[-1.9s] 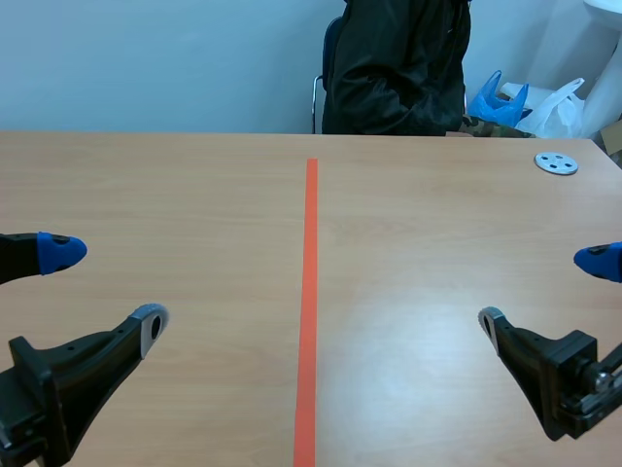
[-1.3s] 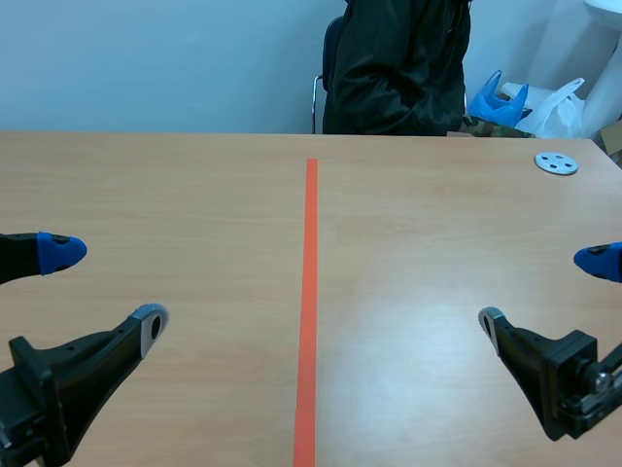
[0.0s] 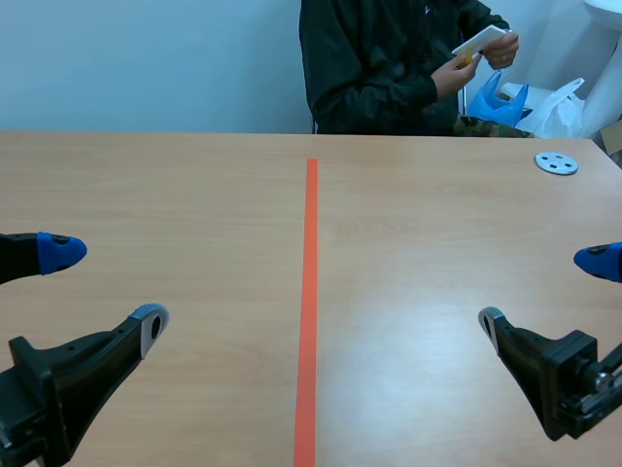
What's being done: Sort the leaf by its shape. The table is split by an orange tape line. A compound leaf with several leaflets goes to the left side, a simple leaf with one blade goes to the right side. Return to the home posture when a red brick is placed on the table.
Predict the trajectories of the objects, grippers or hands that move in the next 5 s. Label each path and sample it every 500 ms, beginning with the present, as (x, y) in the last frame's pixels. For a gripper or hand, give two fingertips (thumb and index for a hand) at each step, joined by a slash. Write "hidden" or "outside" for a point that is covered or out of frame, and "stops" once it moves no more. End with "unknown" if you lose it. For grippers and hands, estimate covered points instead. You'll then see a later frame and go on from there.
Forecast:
white card with fern leaf: (479, 41) (433, 84) (388, 126) (304, 310) (303, 330) (302, 351) (301, 355) (301, 355) (300, 357) (299, 366) (327, 318)
hand on the left: (466, 56)/(479, 56) (415, 93)/(431, 99) (384, 135)/(386, 149) (326, 275)/(290, 298) (376, 194)/(357, 209) (426, 112)/(423, 120) (425, 109)/(429, 115) (417, 122)/(425, 128) (428, 118)/(438, 126) (441, 116)/(445, 126) (444, 121)/(440, 129)
hand on the right: (506, 32)/(484, 50) (453, 83)/(434, 101) (470, 133)/(463, 136) (474, 134)/(470, 137) (473, 134)/(469, 137) (473, 134)/(468, 137) outside outside (455, 6)/(458, 14) (448, 73)/(444, 84) (444, 118)/(435, 131)
robot's right gripper: (490, 320)/(576, 267) (490, 320)/(576, 267) (490, 320)/(576, 267) (490, 320)/(576, 267) (490, 320)/(576, 267) (452, 323)/(529, 263) (366, 373)/(424, 309) (286, 397)/(340, 330) (262, 403)/(294, 355) (287, 385)/(294, 374) (299, 338)/(302, 334)

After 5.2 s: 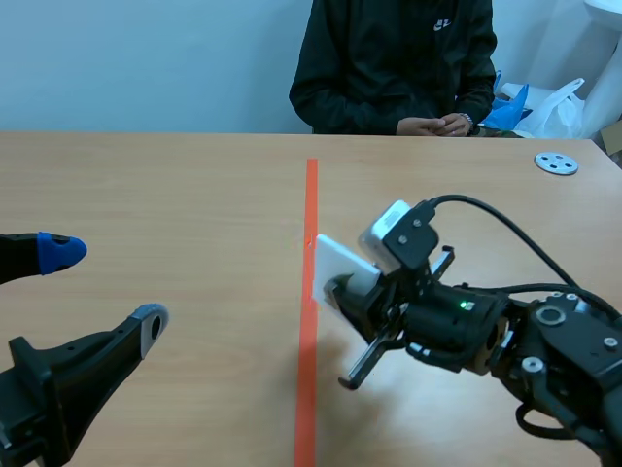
white card with fern leaf: (345, 282) (414, 267) (482, 252) (551, 236) (541, 245) stops
large white card with branching leaf: hidden hidden hidden hidden hidden hidden hidden hidden hidden (537, 71) (476, 52)
hand on the left: (444, 121)/(440, 129) (444, 121)/(440, 129) (444, 121)/(440, 129) (444, 121)/(440, 129) (444, 121)/(440, 129) (446, 122)/(442, 129) (446, 120)/(450, 129) (448, 120)/(460, 125) (450, 117)/(460, 124) (452, 104)/(464, 115) (442, 77)/(460, 89)
hand on the right: (443, 118)/(434, 131) (443, 118)/(434, 131) (443, 118)/(434, 131) (443, 118)/(434, 131) (443, 118)/(434, 131) (444, 119)/(434, 131) (464, 110)/(462, 124) (533, 102)/(542, 106) (505, 120)/(514, 122) (534, 63)/(544, 59) (504, 35)/(504, 40)
robot's right gripper: (332, 290)/(335, 287) (477, 209)/(482, 209) (514, 201)/(518, 201) (537, 236)/(541, 236) (529, 247)/(541, 247) (517, 225)/(558, 224) (551, 164)/(607, 156) (508, 230)/(571, 203) (457, 315)/(536, 260) (456, 297)/(536, 246) (460, 292)/(542, 243)

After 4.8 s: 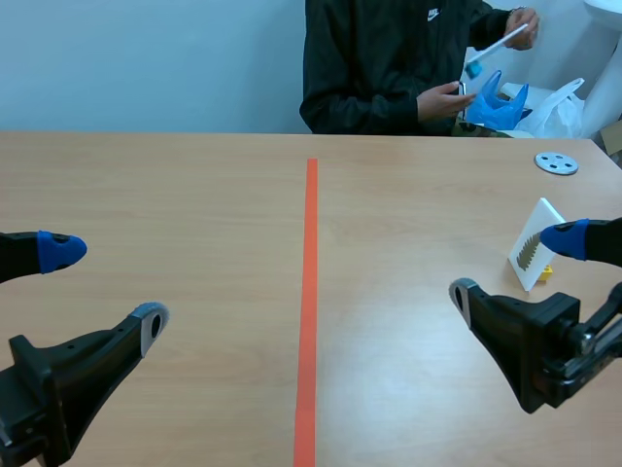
large white card with branching leaf: (495, 47) (448, 59) (407, 58) (320, 218) (314, 313) (314, 307) stops
hand on the left: (459, 84)/(475, 95) (417, 68)/(437, 80) (386, 77)/(395, 94) (336, 217)/(314, 232) (332, 306)/(287, 313) (366, 236)/(317, 255) (465, 125)/(460, 132) (457, 125)/(471, 134) (460, 120)/(466, 135) (463, 120)/(461, 136) (464, 121)/(461, 136)
hand on the right: (520, 29)/(531, 26) (480, 43)/(465, 60) (497, 89)/(494, 99) (498, 122)/(502, 126) (500, 135)/(506, 137) (499, 135)/(505, 137) (490, 135)/(498, 137) (485, 132)/(490, 137) (474, 126)/(472, 136) (471, 133)/(466, 137) (471, 133)/(466, 137)
robot's right gripper: (460, 293)/(542, 244) (460, 292)/(542, 243) (460, 292)/(542, 243) (460, 292)/(542, 243) (460, 292)/(542, 243) (460, 292)/(542, 243) (461, 298)/(542, 249) (410, 339)/(477, 297) (345, 345)/(397, 291) (286, 360)/(334, 298) (305, 342)/(328, 312)

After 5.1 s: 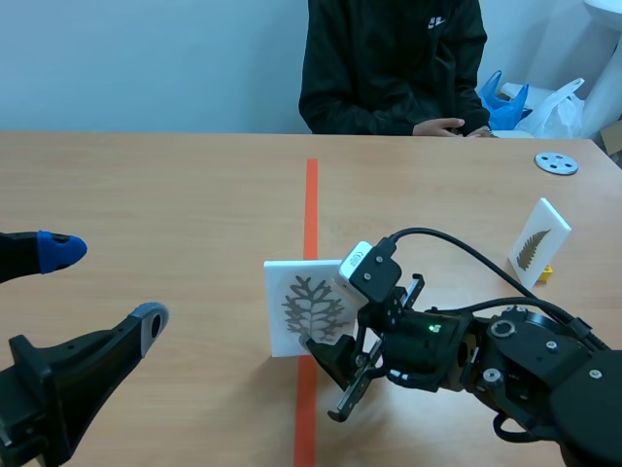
large white card with branching leaf: (314, 307) (317, 304) (329, 281) (407, 220) (496, 232) (549, 257) (558, 273) (559, 274) (557, 278) (554, 282) (554, 282)
hand on the left: (465, 122)/(461, 136) (465, 123)/(461, 136) (465, 123)/(461, 136) (465, 122)/(462, 136) (465, 121)/(463, 136) (465, 124)/(463, 136) (467, 125)/(475, 134) (477, 127)/(476, 136) (477, 128)/(476, 136) (477, 128)/(478, 136) (478, 125)/(484, 134)
hand on the right: (471, 133)/(466, 137) (472, 133)/(467, 137) (472, 131)/(468, 137) (472, 134)/(468, 137) (472, 134)/(467, 137) (490, 134)/(489, 137) (523, 102)/(534, 99) outside outside outside outside
robot's right gripper: (307, 340)/(327, 314) (315, 329)/(320, 322) (322, 303)/(325, 300) (397, 243)/(400, 241) (480, 256)/(483, 255) (534, 280)/(538, 280) (541, 293)/(545, 293) (540, 295)/(546, 295) (540, 301)/(547, 302) (518, 299)/(569, 300) (517, 271)/(570, 266)

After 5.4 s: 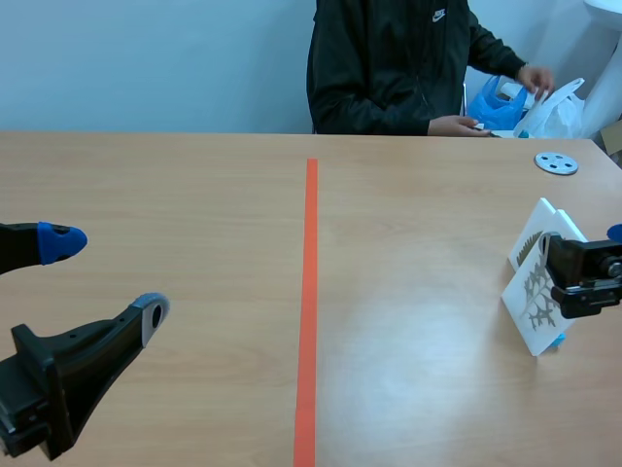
narrow white card with long-stemmed leaf: (531, 115) (462, 47) (380, 86) (314, 218) (303, 308) (311, 316) stops
hand on the left: (478, 123)/(490, 132) (435, 61)/(453, 64) (369, 104)/(382, 123) (331, 232)/(311, 251) (331, 324)/(283, 331) (436, 100)/(438, 124) (396, 124)/(392, 131) (395, 123)/(391, 131) (402, 99)/(401, 105) (413, 0)/(429, 1) (347, 2)/(382, 6)
hand on the right: (535, 93)/(546, 94) (489, 23)/(478, 43) outside outside outside outside outside outside outside (447, 46)/(437, 58) (440, 1)/(435, 5)
robot's left gripper: (76, 242)/(149, 293) (76, 242)/(149, 293) (76, 242)/(149, 293) (76, 242)/(149, 293) (77, 244)/(150, 296) (78, 253)/(150, 305) (83, 262)/(153, 316) (105, 257)/(166, 314) (179, 285)/(227, 341) (233, 313)/(276, 369) (289, 308)/(330, 363)
robot's right gripper: (550, 240)/(611, 232) (535, 243)/(599, 215) (512, 218)/(589, 182) (506, 245)/(581, 208) (455, 284)/(533, 243) (466, 264)/(549, 229) stops

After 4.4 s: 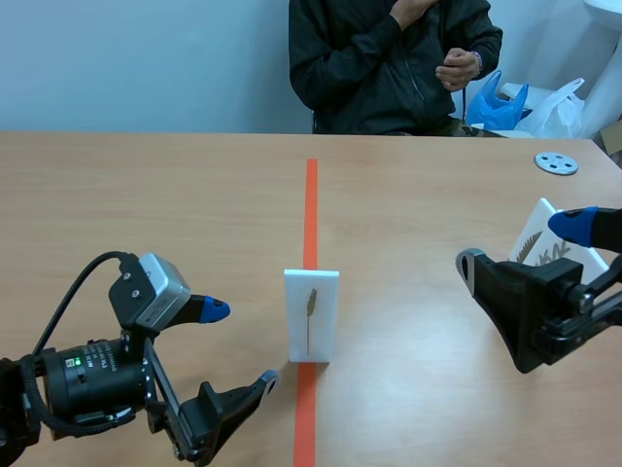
narrow white card with long-stemmed leaf: (311, 316) (311, 316) (312, 317) (312, 317) (313, 315) (297, 268) (163, 177) (71, 196) (48, 212) (37, 221) (42, 225)
hand on the left: (426, 0)/(438, 0) (360, 2)/(391, 5) (419, 1)/(440, 2) (435, 80)/(444, 88) (442, 110)/(448, 117) (441, 108)/(449, 114) (403, 82)/(418, 86) (424, 102)/(435, 108) (433, 109)/(443, 116) (436, 111)/(445, 117) (440, 113)/(447, 118)
hand on the right: (448, 55)/(437, 69) (442, 10)/(436, 16) (457, 58)/(441, 68) (447, 107)/(433, 119) (452, 120)/(444, 132) (469, 114)/(451, 129) (492, 72)/(453, 98) (471, 116)/(459, 125) (474, 130)/(461, 131) (484, 129)/(460, 129) (505, 108)/(483, 120)
robot's left gripper: (225, 313)/(269, 368) (283, 304)/(326, 360) (298, 321)/(322, 353) (299, 320)/(317, 343) (307, 318)/(309, 320) (308, 297)/(308, 297) (144, 174)/(145, 174) (64, 207)/(65, 207) (38, 219)/(39, 219) (36, 229)/(37, 228) (32, 229)/(40, 228)

